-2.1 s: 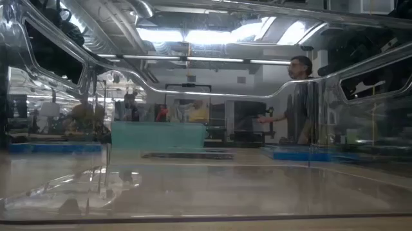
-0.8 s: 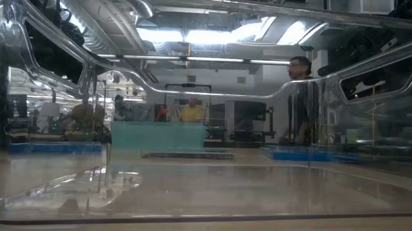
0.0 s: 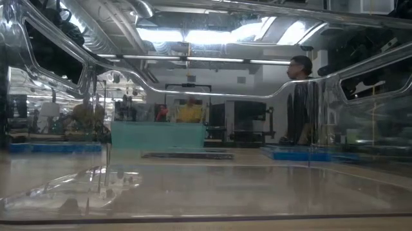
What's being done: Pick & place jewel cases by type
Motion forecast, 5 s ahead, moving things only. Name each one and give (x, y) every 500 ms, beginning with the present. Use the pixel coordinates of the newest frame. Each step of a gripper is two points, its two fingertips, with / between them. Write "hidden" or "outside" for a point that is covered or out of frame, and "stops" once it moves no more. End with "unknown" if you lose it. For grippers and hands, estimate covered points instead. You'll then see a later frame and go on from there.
robot's left gripper: (115, 68)/(114, 67) (115, 68)/(114, 67) (115, 68)/(114, 67) (117, 65)/(117, 64) (118, 62)/(118, 61) (120, 60)/(120, 59) (120, 60)/(120, 59) (119, 29)/(119, 28) outside (198, 11)/(198, 10) (178, 84)/(185, 71)
robot's right gripper: (318, 70)/(318, 71) (318, 70)/(317, 71) (317, 67)/(316, 68) (316, 60)/(315, 61) (314, 60)/(314, 61) (312, 59)/(312, 60) (312, 55)/(311, 56) (308, 38)/(308, 39) (289, 13)/(289, 14) (279, 41)/(279, 42) (275, 69)/(273, 72)

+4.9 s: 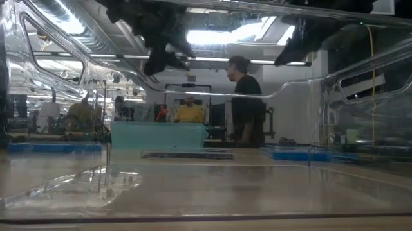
clear jewel case with black insert: (187, 155) (187, 155) (187, 155) (187, 155) (203, 154) (206, 153) (210, 133) (221, 120) (207, 128) (206, 129) (211, 73)
robot's left gripper: (188, 70)/(193, 59) (143, 108)/(153, 93) (133, 133)/(146, 119) (138, 148)/(153, 136) (164, 157)/(179, 140) (173, 146)/(186, 129) (185, 113)/(195, 95) (198, 92)/(206, 72) (189, 121)/(198, 108) (191, 115)/(193, 113) (192, 63)/(192, 61)
robot's right gripper: (275, 62)/(274, 64) (272, 109)/(271, 110) (259, 129)/(259, 129) (253, 151)/(253, 151) (249, 156)/(249, 156) (248, 155)/(248, 155) (248, 155)/(248, 155) (247, 155)/(247, 155) (244, 154)/(244, 154) (247, 149)/(247, 149) (252, 73)/(252, 73)

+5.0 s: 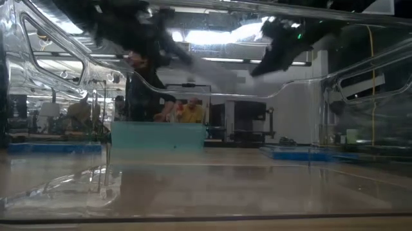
robot's left gripper: (192, 63)/(192, 61) outside outside outside outside outside outside outside outside outside outside
robot's right gripper: (252, 73)/(252, 73) (266, 19)/(266, 19) (266, 12)/(266, 13) outside outside outside outside outside outside outside outside

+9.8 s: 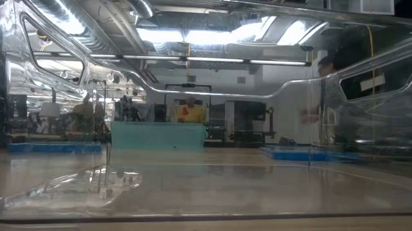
clear jewel case with black insert: hidden hidden (241, 61) (238, 110) (230, 110) (241, 115) (251, 120) (261, 125) (267, 141) (272, 171) (274, 183)
robot's right gripper: outside outside (231, 1)/(229, 8) (225, 47)/(222, 55) (218, 41)/(215, 53) (226, 34)/(221, 48) (228, 34)/(223, 48) (238, 47)/(231, 70) (246, 73)/(236, 97) (220, 47)/(215, 62) (215, 60)/(215, 64)

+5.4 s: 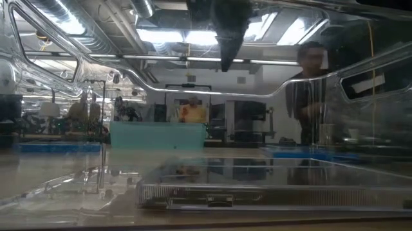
blue plastic case: (308, 155) (308, 155) (308, 155) (308, 155) (303, 155) (291, 154) (279, 154) (262, 153) (230, 153) (208, 152) (200, 152)
robot's left gripper: outside outside (139, 20)/(144, 19) (157, 54)/(161, 54) (167, 61)/(170, 61) (165, 98)/(169, 97) (166, 107)/(170, 105) (168, 107)/(172, 104) (167, 124)/(173, 120) (162, 141)/(176, 130) (166, 157)/(183, 144)
robot's right gripper: (225, 68)/(225, 71) (270, 96)/(271, 98) (325, 128)/(325, 128) (331, 134)/(331, 134) (346, 159)/(346, 159) (318, 156)/(318, 156) (316, 159)/(316, 159) (293, 160)/(293, 160) (265, 160)/(265, 160) (244, 160)/(244, 160) (241, 160)/(241, 160)

